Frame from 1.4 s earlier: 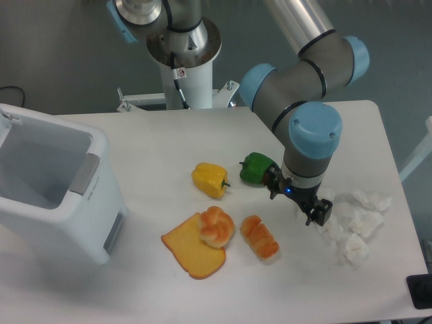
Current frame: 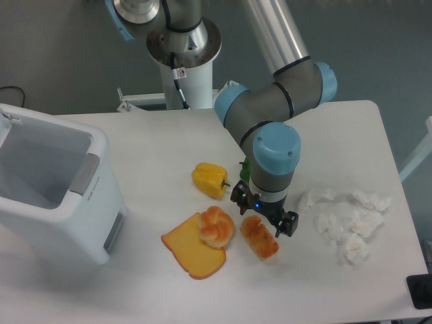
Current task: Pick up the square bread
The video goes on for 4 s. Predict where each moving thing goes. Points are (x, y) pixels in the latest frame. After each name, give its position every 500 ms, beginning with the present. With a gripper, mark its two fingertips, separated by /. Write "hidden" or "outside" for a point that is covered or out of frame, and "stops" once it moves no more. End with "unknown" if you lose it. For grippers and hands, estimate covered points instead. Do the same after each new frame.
orange rectangular ridged bread: (260, 238) (260, 238) (260, 238) (260, 238) (259, 238) (259, 240) (264, 243) (281, 254) (294, 242)
gripper: (275, 235)/(243, 214) (279, 226)/(245, 212) (275, 223)/(241, 212) (275, 225)/(241, 213) (270, 229)/(240, 220) (259, 228)/(249, 225) (260, 229)/(256, 228) (279, 241)/(275, 240) (295, 229)/(290, 227)

